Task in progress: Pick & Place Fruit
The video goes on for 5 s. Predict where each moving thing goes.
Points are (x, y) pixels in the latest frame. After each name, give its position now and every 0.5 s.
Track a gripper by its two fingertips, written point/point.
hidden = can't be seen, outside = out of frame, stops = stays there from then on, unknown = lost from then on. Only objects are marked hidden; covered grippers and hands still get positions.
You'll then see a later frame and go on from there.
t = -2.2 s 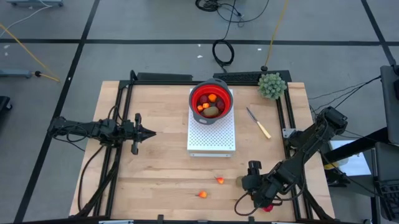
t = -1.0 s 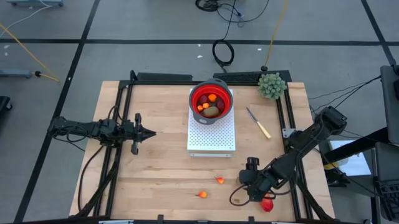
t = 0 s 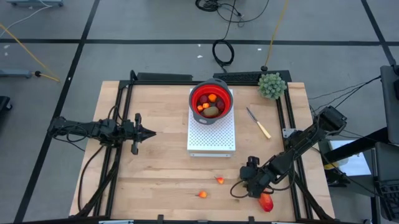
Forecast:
brown kiwi: hidden hidden (247, 187) (252, 203) (257, 209) (259, 210) (264, 210) (257, 189) (233, 139) (228, 111) (221, 99)
robot's right gripper: (243, 187)/(244, 174) (244, 185)/(244, 176) (246, 195)/(244, 187) (256, 211)/(247, 202) (260, 214)/(252, 207) (261, 216)/(253, 208) (270, 217)/(263, 206) (257, 204)/(251, 191) (229, 142)/(233, 132) (224, 114)/(230, 105) (217, 102)/(223, 94)

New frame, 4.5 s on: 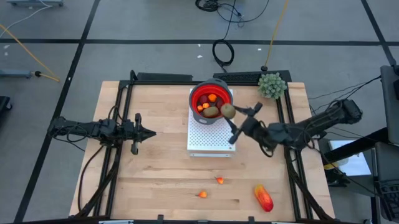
brown kiwi: (228, 111) (221, 99) (216, 96) (213, 97) stops
robot's right gripper: (224, 114)/(230, 105) (217, 102)/(223, 94) (212, 101)/(216, 94) (210, 101)/(214, 95) (211, 102)/(214, 95) (211, 103)/(215, 94) (224, 127)/(224, 124) (240, 156)/(240, 156) (253, 179)/(253, 178) (263, 195)/(263, 195) (271, 199)/(272, 196)

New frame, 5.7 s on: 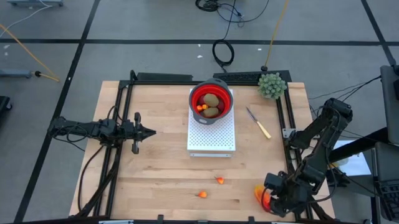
robot's right gripper: (269, 206)/(272, 196) (269, 209)/(270, 198) (269, 205)/(272, 194) (269, 207)/(272, 191) (267, 206)/(273, 192) (264, 205)/(273, 192) (262, 203)/(271, 190) (260, 203)/(269, 190) stops

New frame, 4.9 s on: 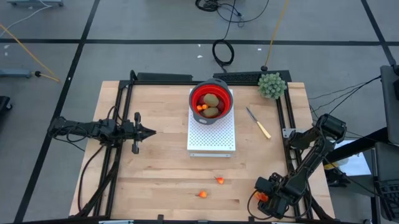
red and yellow mango: (264, 198) (264, 198) (263, 196) (257, 191) (252, 188) (249, 185) (252, 190) (264, 206) (276, 222) (251, 183) (231, 145)
robot's right gripper: (260, 202)/(267, 188) (260, 203)/(266, 188) (261, 200)/(266, 190) (255, 196)/(258, 188) (247, 191)/(245, 179) (244, 189)/(242, 178) (244, 190)/(242, 179) (252, 210)/(246, 199) outside (248, 206)/(241, 193) (223, 146)/(226, 134)

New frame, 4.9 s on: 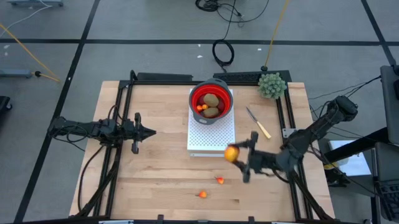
red and yellow mango: (232, 153) (227, 114) (220, 97) (217, 100) (215, 106) (215, 108) (210, 108) (206, 108) stops
robot's right gripper: (226, 156)/(228, 144) (220, 115)/(225, 104) (214, 99)/(218, 89) (209, 108)/(211, 97) (210, 111)/(212, 100) (211, 113)/(211, 102) (211, 114)/(212, 101) (211, 113)/(213, 100) (225, 119)/(226, 114) (235, 144)/(235, 144) (243, 178)/(243, 178)

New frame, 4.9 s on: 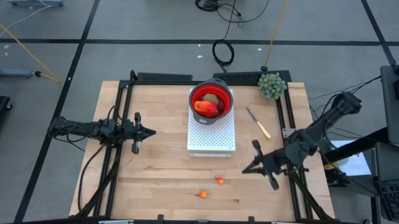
robot's right gripper: (243, 172)/(243, 172) (235, 186)/(235, 186) (227, 189)/(227, 189) (224, 186)/(224, 186) (227, 184)/(227, 184) (224, 186)/(226, 182) (221, 190)/(226, 180) (221, 188)/(227, 179) (222, 187)/(228, 178) (220, 184)/(225, 176) (218, 185)/(223, 176)

